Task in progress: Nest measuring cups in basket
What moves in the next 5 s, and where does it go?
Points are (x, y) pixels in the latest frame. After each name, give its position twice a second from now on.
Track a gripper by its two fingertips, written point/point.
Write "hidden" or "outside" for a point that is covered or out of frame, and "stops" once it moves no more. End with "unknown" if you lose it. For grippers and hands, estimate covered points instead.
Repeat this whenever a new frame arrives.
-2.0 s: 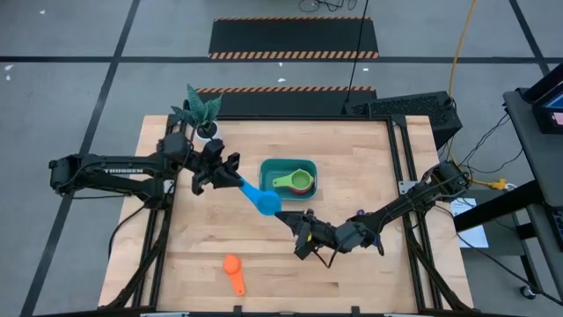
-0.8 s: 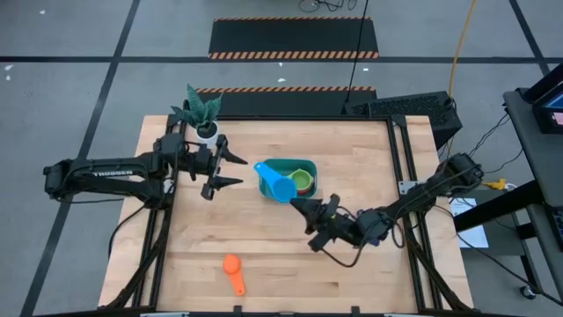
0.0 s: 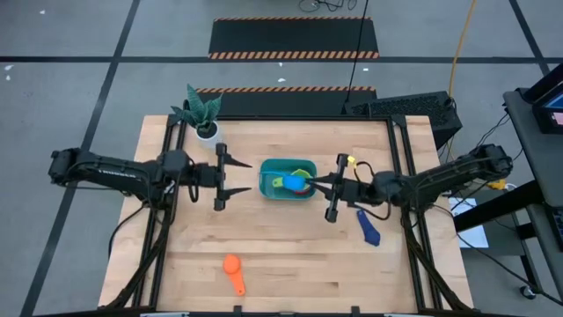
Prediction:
light blue measuring cup: (289, 180) (289, 180) (289, 180) (289, 180) (290, 179) (290, 186) (294, 182) (296, 177) stops
robot's left gripper: (253, 167)/(252, 188) (261, 167)/(261, 185) (262, 167)/(263, 179) (263, 171)/(263, 176) (264, 172)/(264, 172) (266, 178)/(266, 178) (277, 177)/(277, 177) (278, 170)/(278, 170) (282, 170)/(282, 171) (285, 169)/(285, 170) (284, 172)/(283, 176)
robot's right gripper: (305, 179)/(305, 179) (304, 178)/(304, 178) (305, 177)/(305, 177) (305, 177)/(305, 177) (306, 174)/(307, 172) (324, 168)/(326, 161) stops

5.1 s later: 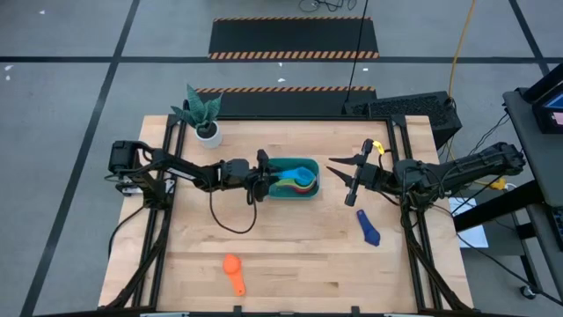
robot's left gripper: (284, 171)/(283, 177) (282, 171)/(280, 184) (277, 166)/(276, 179) (282, 168)/(282, 182) (285, 173)/(285, 186) (282, 177)/(282, 189) (282, 175)/(282, 188) (281, 174)/(281, 187) (252, 194)/(250, 208) (229, 252)/(226, 259) (218, 276)/(217, 278)

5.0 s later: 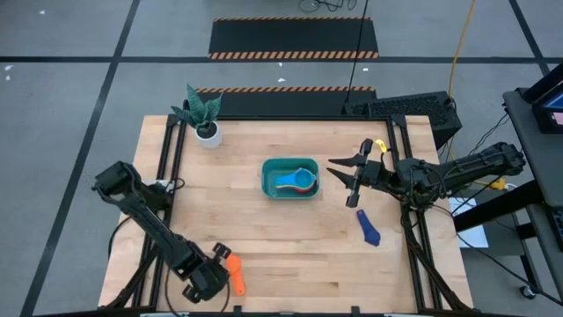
orange measuring cup: (234, 272) (234, 272) (235, 271) (238, 268) (240, 266) (242, 264) (244, 256) (246, 249) (249, 236) (254, 199) (265, 169)
robot's left gripper: (218, 276)/(217, 278) (231, 237)/(231, 238) (213, 273)/(213, 273) (230, 249)/(230, 249) (228, 247)/(227, 248) (225, 269)/(221, 278) (232, 281)/(227, 292) (237, 278)/(234, 284) (244, 259)/(244, 259) (246, 216)/(246, 216) (241, 175)/(241, 175)
robot's right gripper: (327, 168)/(329, 162) (326, 169)/(328, 163) (325, 172)/(327, 166) (325, 174)/(326, 167) (325, 175)/(326, 168) (325, 175)/(326, 169) (325, 175)/(326, 169) (325, 175)/(326, 169) (325, 175)/(326, 169) (325, 173)/(326, 167) (312, 176)/(314, 169)

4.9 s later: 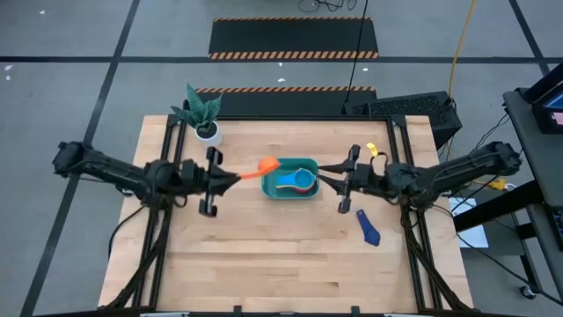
orange measuring cup: (263, 167) (274, 177) (276, 180) (277, 180) (277, 180) (277, 179) (279, 177) (282, 177) (285, 177) (283, 180) (279, 183)
robot's left gripper: (241, 178)/(241, 179) (248, 183)/(248, 183) (251, 185)/(251, 186) (252, 184)/(252, 185) (250, 184)/(249, 184) (252, 184)/(252, 184) (255, 182)/(254, 182) (258, 181)/(258, 181) (261, 167)/(260, 179) (251, 178)/(251, 191) (252, 190)/(252, 195)
robot's right gripper: (317, 175)/(319, 169) (298, 180)/(299, 171) (297, 178)/(298, 169) (294, 181)/(295, 173) (294, 184)/(294, 176) (295, 184)/(294, 175) (295, 182)/(295, 174) (295, 178)/(295, 177) (302, 178)/(302, 178) (307, 179)/(307, 179) (302, 177)/(302, 177)

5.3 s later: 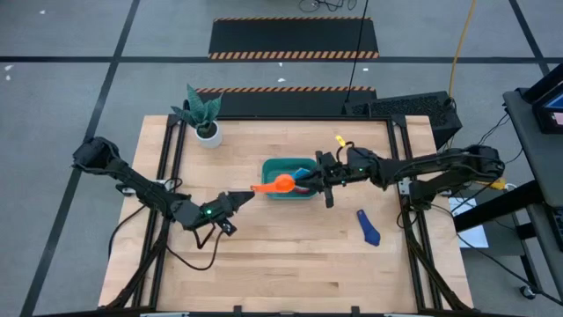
orange measuring cup: (277, 185) (275, 187) (274, 189) (271, 190) (268, 190) (272, 182) (288, 186) (294, 178) stops
robot's left gripper: (255, 194)/(254, 195) (255, 192)/(253, 192) (255, 198)/(254, 197) (255, 198)/(254, 197) (255, 197)/(255, 197) (258, 188)/(258, 188) (271, 189)/(271, 189) (278, 178)/(278, 178) stops
robot's right gripper: (294, 182)/(294, 182) (290, 185)/(290, 185) (290, 185)/(290, 185) (291, 186)/(291, 186) (291, 186)/(290, 183) (298, 174)/(299, 164) (313, 182)/(311, 170) stops

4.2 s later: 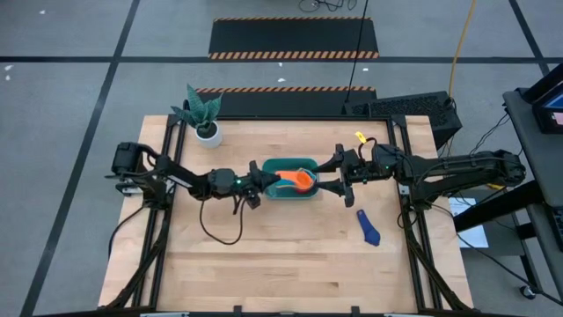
robot's left gripper: (280, 178)/(280, 179) (279, 179)/(279, 181) (279, 174)/(279, 177) (283, 175)/(283, 178) (285, 175)/(285, 182) (283, 173)/(285, 190) (283, 175)/(285, 188) (284, 177)/(285, 187) (283, 171)/(285, 186) (280, 179)/(281, 197) (276, 184)/(276, 203)
robot's right gripper: (313, 184)/(312, 171) (313, 184)/(312, 172) (313, 184)/(312, 172) (313, 184)/(312, 172) (313, 184)/(312, 172) (317, 185)/(315, 173) (329, 189)/(327, 175) (329, 188)/(326, 175) (327, 183)/(327, 170) (331, 189)/(334, 180) (339, 206)/(343, 196)

